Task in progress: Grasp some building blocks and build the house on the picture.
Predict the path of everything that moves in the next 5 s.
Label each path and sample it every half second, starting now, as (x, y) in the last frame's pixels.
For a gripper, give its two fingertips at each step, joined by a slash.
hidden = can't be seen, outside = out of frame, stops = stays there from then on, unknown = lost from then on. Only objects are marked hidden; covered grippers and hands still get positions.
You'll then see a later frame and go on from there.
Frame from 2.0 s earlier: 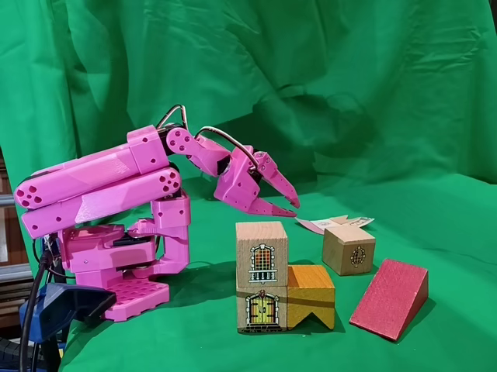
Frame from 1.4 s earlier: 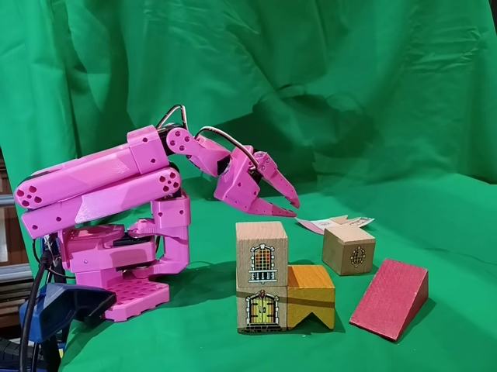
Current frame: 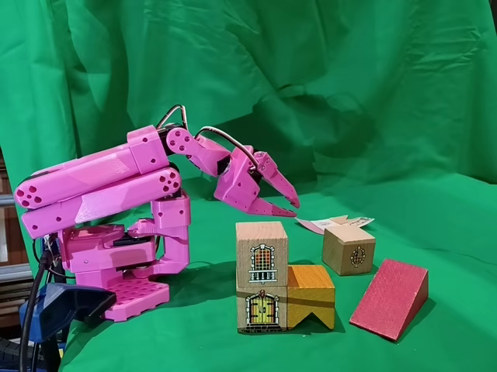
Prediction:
pink robot gripper: (296, 215)/(298, 207) (296, 215)/(298, 207) (296, 215)/(298, 207) (297, 209)/(300, 202) (309, 185)/(314, 175) (338, 178)/(356, 155) (358, 197)/(394, 161) (360, 195)/(400, 157) (342, 207)/(389, 181) (333, 225)/(383, 206) (327, 232)/(375, 218)

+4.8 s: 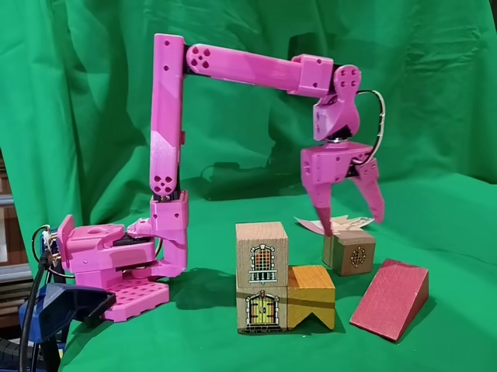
wooden cube with oval window: (349, 250) (349, 250) (349, 250) (349, 250) (349, 250) (347, 250) (348, 246) (343, 230) (325, 207) (334, 208) (339, 201)
pink robot gripper: (328, 236)/(380, 222) (325, 228)/(367, 212) (320, 239)/(363, 227) (322, 246)/(366, 233) (325, 253)/(369, 239) (326, 257)/(367, 244) (327, 254)/(364, 241) (321, 236)/(359, 224) (302, 211)/(344, 201) (307, 213)/(359, 206) (309, 208)/(367, 201)

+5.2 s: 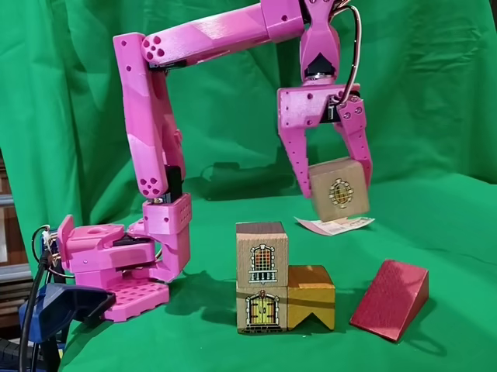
wooden cube with oval window: (339, 189) (335, 181) (326, 186) (316, 194) (305, 203) (307, 210) (321, 228) (320, 230) (320, 230) (321, 229) (322, 226)
pink robot gripper: (308, 198)/(367, 188) (305, 191)/(363, 181) (296, 195)/(353, 186) (285, 202)/(343, 195) (274, 209)/(332, 204) (276, 217)/(335, 212) (289, 231)/(349, 228) (288, 234)/(349, 230) (288, 234)/(349, 230) (289, 233)/(349, 228) (290, 230)/(350, 226)

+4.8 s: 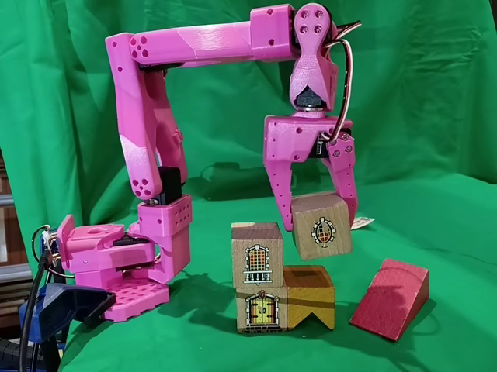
wooden cube with oval window: (322, 226) (322, 226) (322, 226) (321, 227) (325, 242) (328, 257) (328, 257) (328, 257) (328, 257) (328, 257) (322, 257)
pink robot gripper: (290, 230)/(350, 226) (290, 230)/(350, 226) (290, 230)/(350, 226) (289, 231)/(350, 226) (289, 232)/(356, 226) (292, 226)/(365, 216) (325, 218)/(397, 197) (385, 228)/(446, 199) (395, 254)/(419, 247) (386, 259)/(401, 254) (370, 262)/(380, 258)

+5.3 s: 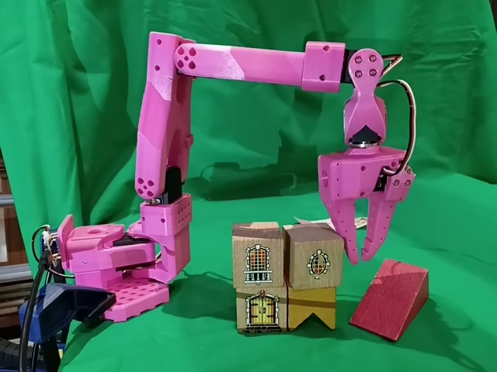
pink robot gripper: (355, 263)/(365, 260) (348, 264)/(359, 261) (378, 257)/(387, 252) (408, 250)/(416, 244) (413, 261)/(414, 252) (411, 262)/(406, 255) (413, 263)/(404, 258) (417, 269)/(407, 267) (417, 276)/(406, 274) stops

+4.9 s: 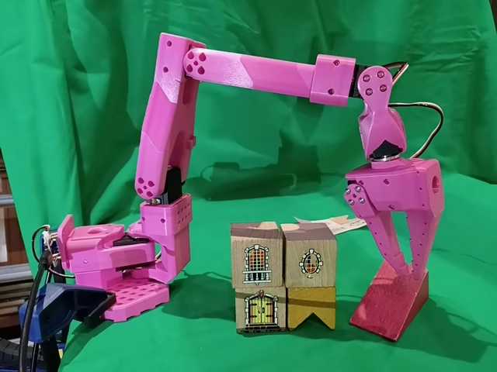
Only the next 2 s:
pink robot gripper: (417, 280)/(406, 277) (417, 280)/(406, 277) (416, 281)/(406, 277) (412, 291)/(402, 287) (411, 295)/(401, 291)

